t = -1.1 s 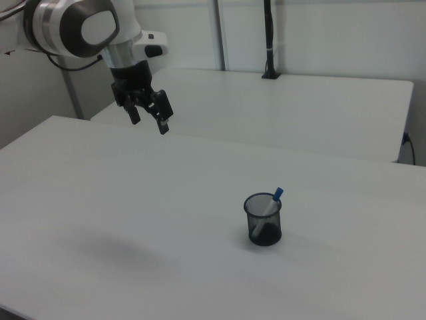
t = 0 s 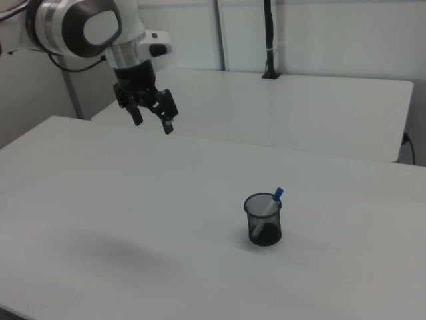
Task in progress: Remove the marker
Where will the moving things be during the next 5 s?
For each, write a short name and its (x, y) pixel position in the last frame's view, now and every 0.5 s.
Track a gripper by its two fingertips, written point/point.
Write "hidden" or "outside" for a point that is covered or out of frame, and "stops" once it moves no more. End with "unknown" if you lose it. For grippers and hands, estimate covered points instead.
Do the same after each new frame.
blue and white marker: (268, 213) (268, 213) (268, 213) (268, 213) (269, 214) (248, 195) (220, 171) (202, 181) (186, 198) (175, 213) (186, 221)
black mesh pen cup: (264, 219) (264, 219) (264, 219) (264, 218) (265, 218) (267, 224) (268, 231) stops
gripper: (169, 132)/(141, 125) (212, 143)/(178, 141) (261, 162)/(232, 154) (289, 189)/(264, 180) (293, 202)/(279, 197) (291, 185)/(285, 182) (251, 151)/(245, 148) (192, 158)/(187, 157) (188, 190)/(182, 189) (189, 196)/(180, 193) (196, 188)/(170, 181)

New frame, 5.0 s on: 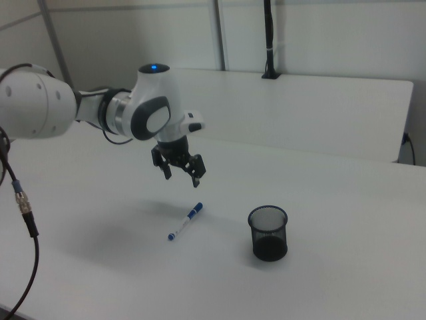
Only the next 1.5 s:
gripper: (196, 188)/(170, 181) (175, 144)/(150, 135) (152, 137)/(127, 125) (160, 131)/(132, 123)

